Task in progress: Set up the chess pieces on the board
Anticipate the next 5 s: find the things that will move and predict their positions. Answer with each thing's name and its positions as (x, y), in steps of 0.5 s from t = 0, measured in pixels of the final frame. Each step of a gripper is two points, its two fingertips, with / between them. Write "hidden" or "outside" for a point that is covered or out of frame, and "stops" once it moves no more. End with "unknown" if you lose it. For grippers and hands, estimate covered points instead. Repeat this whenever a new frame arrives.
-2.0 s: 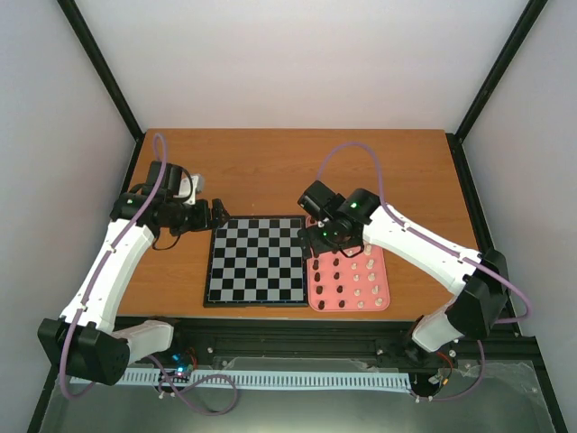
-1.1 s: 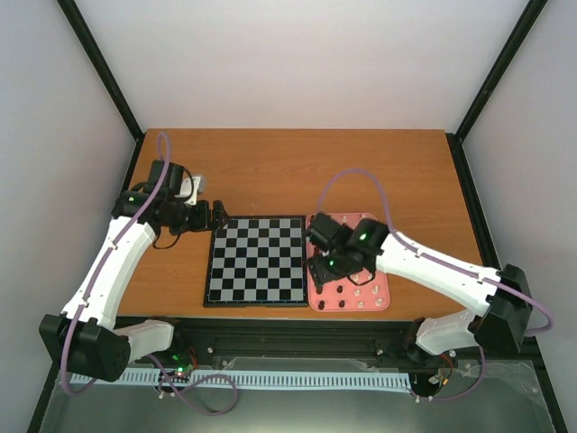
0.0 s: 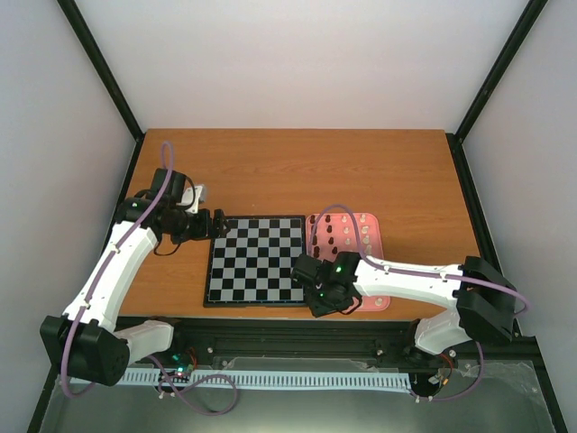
robot's right gripper: (316, 309)/(329, 306) (317, 306)/(329, 304) (318, 306)/(327, 303) (320, 305)/(324, 304) (308, 294)/(312, 293) (299, 297)/(302, 295) (295, 295)/(299, 294) (295, 294)/(299, 293) (290, 294)/(304, 288) (309, 289)/(326, 285) (310, 288)/(326, 285)

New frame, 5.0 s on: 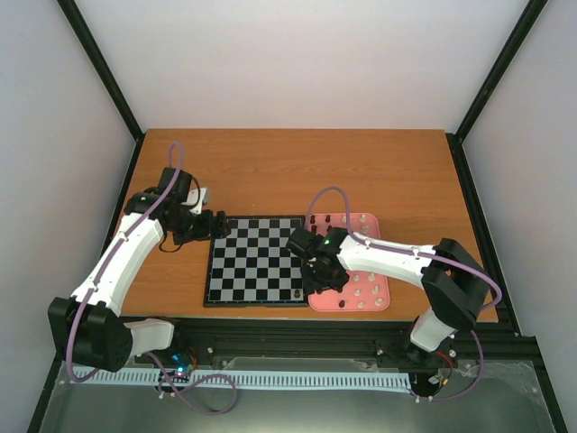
dark chess knight: (319, 290) hidden hidden hidden hidden hidden hidden hidden hidden (284, 294) (284, 294)
robot's left gripper: (200, 236)/(230, 232) (200, 237)/(231, 232) (200, 237)/(231, 233) (200, 237)/(231, 232) (193, 237)/(225, 233) stops
robot's right gripper: (310, 288)/(326, 285) (313, 291)/(326, 288) (317, 291)/(322, 289) (316, 284)/(320, 283) (284, 289)/(288, 287) (281, 296)/(286, 294) (283, 298)/(287, 296) (283, 295)/(287, 293) (280, 296)/(289, 292) (289, 281)/(305, 275) (313, 278)/(328, 274)

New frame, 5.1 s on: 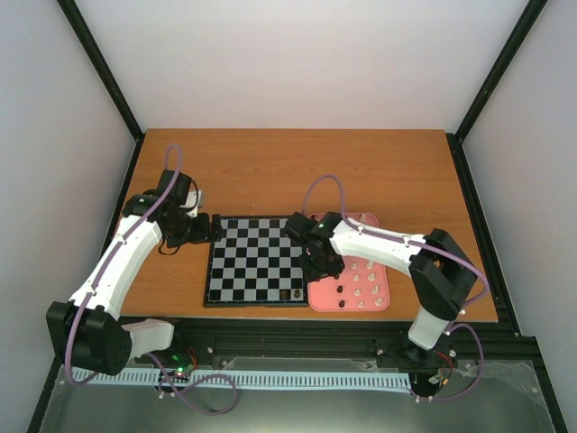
dark chess bishop: (317, 277) hidden hidden hidden hidden hidden hidden hidden hidden (271, 293) (271, 293)
robot's left gripper: (191, 239)/(223, 235) (192, 240)/(224, 236) (192, 241)/(224, 236) (192, 241)/(224, 236) (185, 245)/(218, 237) (180, 248)/(213, 238) stops
robot's right gripper: (311, 277)/(327, 273) (310, 280)/(322, 276) (315, 279)/(319, 278) (299, 276)/(302, 274) (271, 289)/(275, 287) (269, 295)/(272, 293) (270, 296)/(273, 295) (270, 297)/(275, 294) (267, 298)/(277, 292) (269, 275)/(282, 268) (309, 264)/(325, 259)

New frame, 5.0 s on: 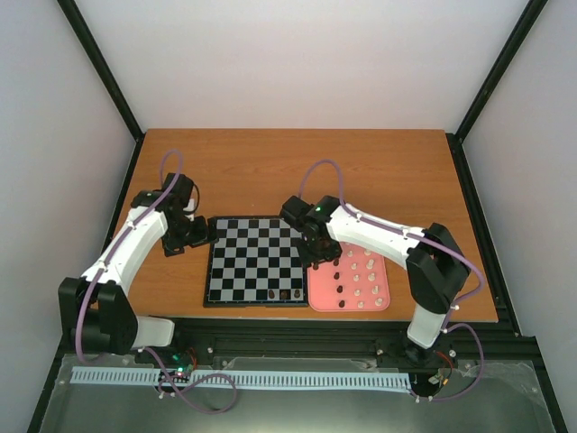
tall dark chess piece: (316, 264) (316, 264) (316, 264) (313, 263) (309, 261) hidden hidden hidden hidden hidden (261, 294)
robot's right gripper: (309, 263)/(325, 258) (309, 266)/(323, 262) (311, 267)/(320, 264) (316, 266)/(318, 265) (284, 259)/(287, 258) (256, 284)/(259, 282) (258, 293)/(261, 291) (259, 295)/(262, 293) (259, 296)/(263, 294) (256, 296)/(265, 290) (254, 289)/(265, 281)

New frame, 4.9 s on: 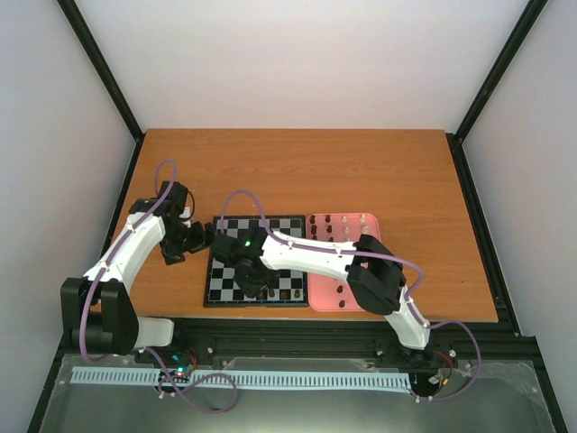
tall dark chess piece: hidden (316, 253) (316, 253) (316, 253) (316, 253) (318, 253) hidden hidden (247, 291) stops
robot's left gripper: (185, 258)/(215, 245) (185, 259)/(216, 246) (186, 258)/(217, 245) (187, 255)/(217, 242) (187, 254)/(217, 241) (187, 254)/(217, 241) (186, 254)/(216, 241) (182, 263)/(211, 248) (174, 268)/(201, 249) stops
robot's right gripper: (253, 291)/(264, 283) (273, 268)/(288, 260) (305, 250)/(323, 245) (308, 249)/(323, 244) (311, 253)/(321, 249) (315, 253)/(319, 251) (271, 256)/(275, 254) (244, 288)/(247, 285) (246, 293)/(249, 290) stops

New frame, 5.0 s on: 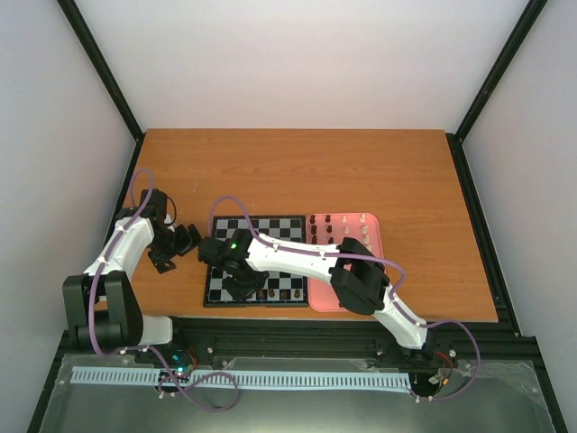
robot's right gripper: (245, 296)/(251, 291) (242, 298)/(255, 287) (242, 262)/(274, 243) (304, 230)/(324, 224) (308, 240)/(320, 237) (314, 241)/(317, 240) (307, 239)/(309, 238) (237, 263)/(239, 262) (235, 290)/(237, 289) (238, 296)/(240, 295) (237, 295)/(238, 294)

